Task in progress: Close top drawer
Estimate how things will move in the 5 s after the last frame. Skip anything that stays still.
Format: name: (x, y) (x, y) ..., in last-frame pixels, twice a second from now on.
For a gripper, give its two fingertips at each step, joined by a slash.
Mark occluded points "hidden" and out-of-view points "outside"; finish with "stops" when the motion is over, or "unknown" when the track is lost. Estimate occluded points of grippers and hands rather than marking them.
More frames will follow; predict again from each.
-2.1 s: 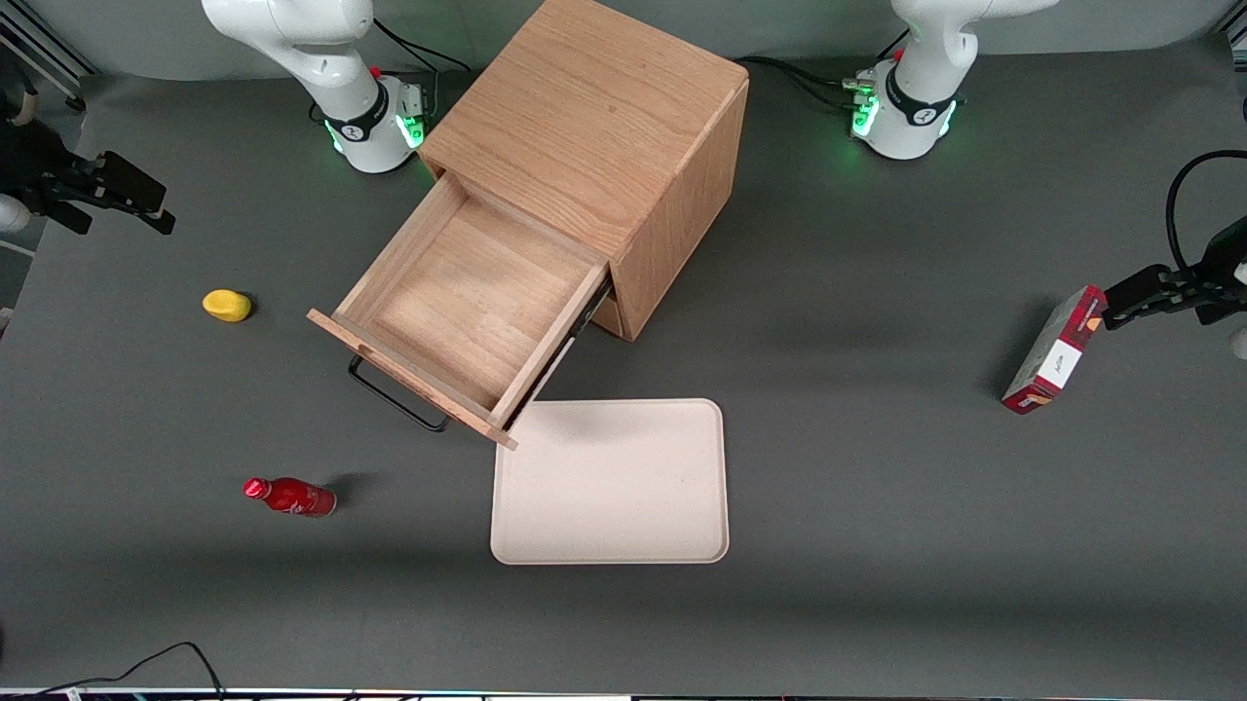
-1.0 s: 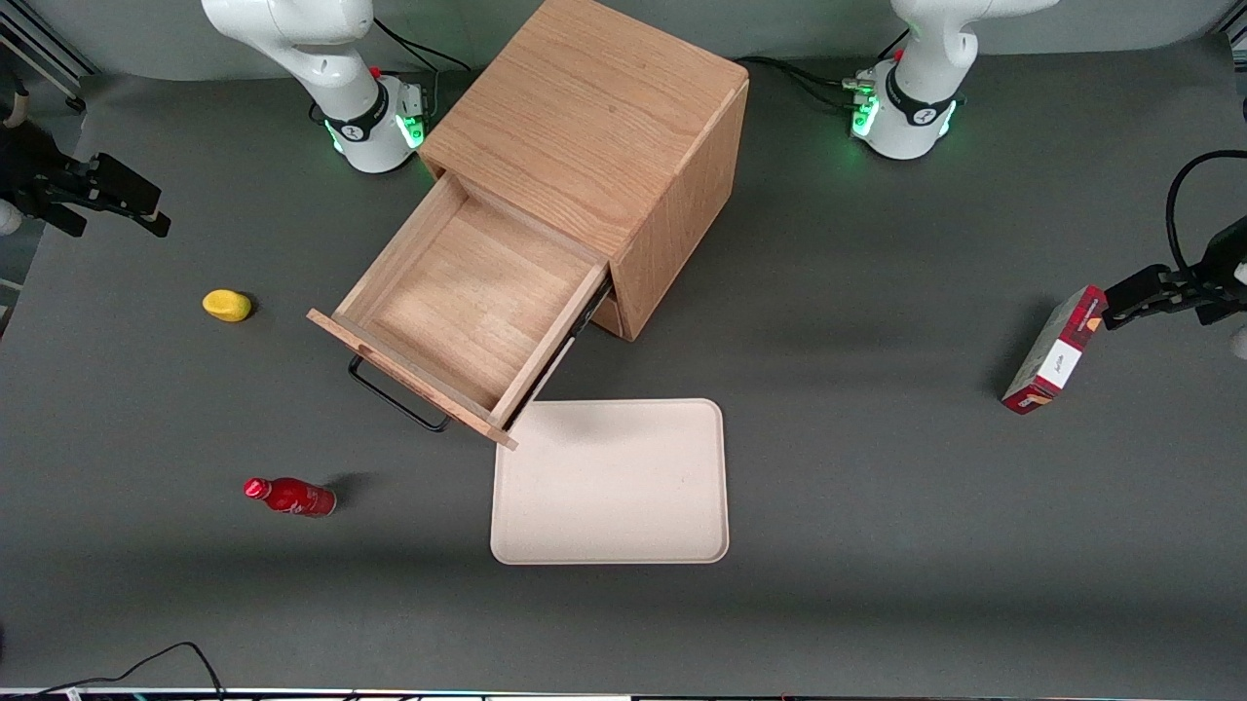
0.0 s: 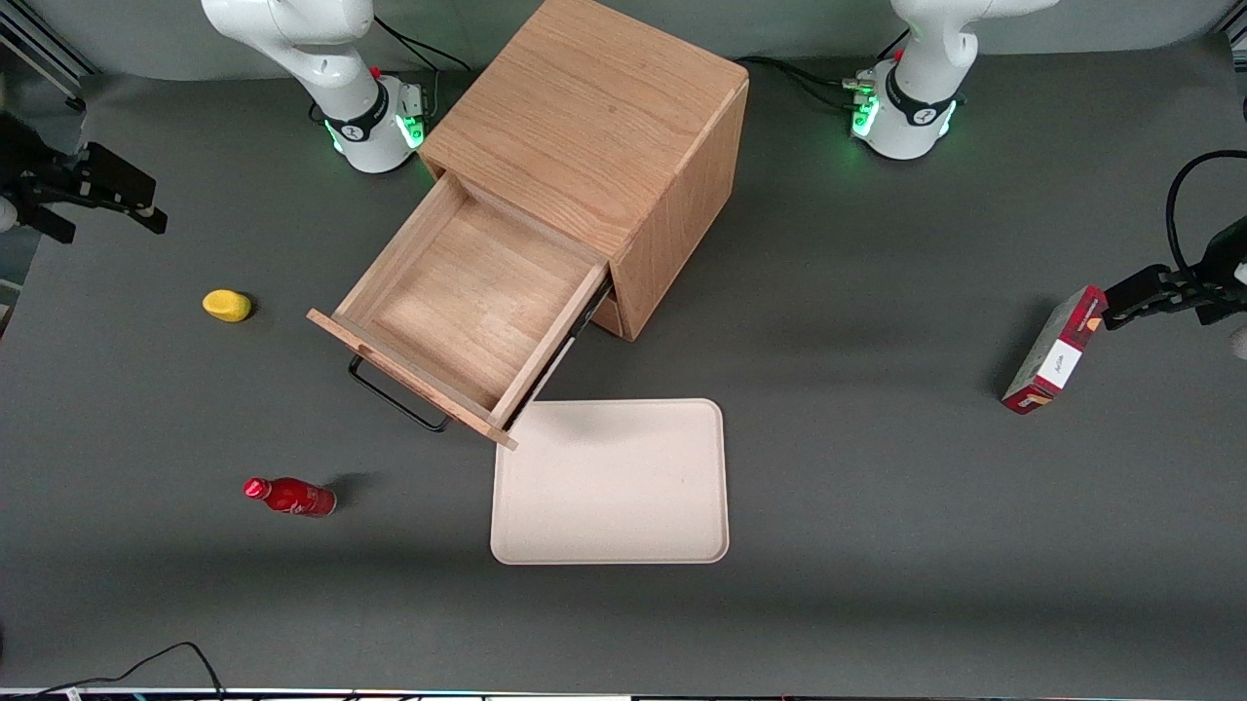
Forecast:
gripper: (79, 237)/(163, 228) (115, 327)/(199, 310) (188, 329)/(265, 276) (225, 364)/(277, 291) (271, 406)/(312, 339) (325, 434)/(358, 374) (342, 444)/(375, 387) (362, 452)/(394, 398) (371, 450)/(402, 398) (375, 439)/(409, 392) (384, 415)/(419, 370)

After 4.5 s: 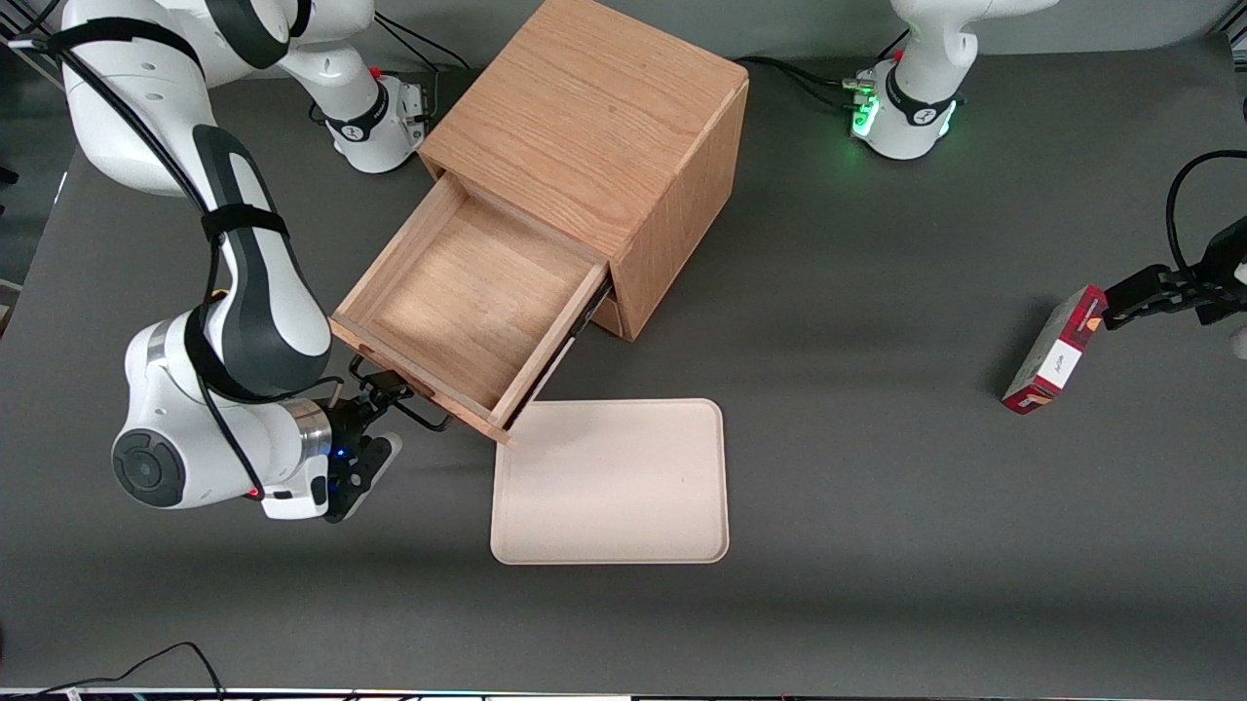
wooden top drawer: (470, 304) (484, 286) (499, 267) (512, 252) (524, 238) (540, 218) (560, 194) (572, 180) stops
gripper: (375, 439)/(409, 392) (384, 415)/(420, 369) (401, 390)/(436, 347) (413, 365)/(450, 323) (418, 348)/(455, 307) (431, 321)/(468, 280) (457, 292)/(495, 253) (476, 275)/(515, 237) (477, 272)/(518, 235) (469, 273)/(512, 231) (370, 243)/(431, 201)

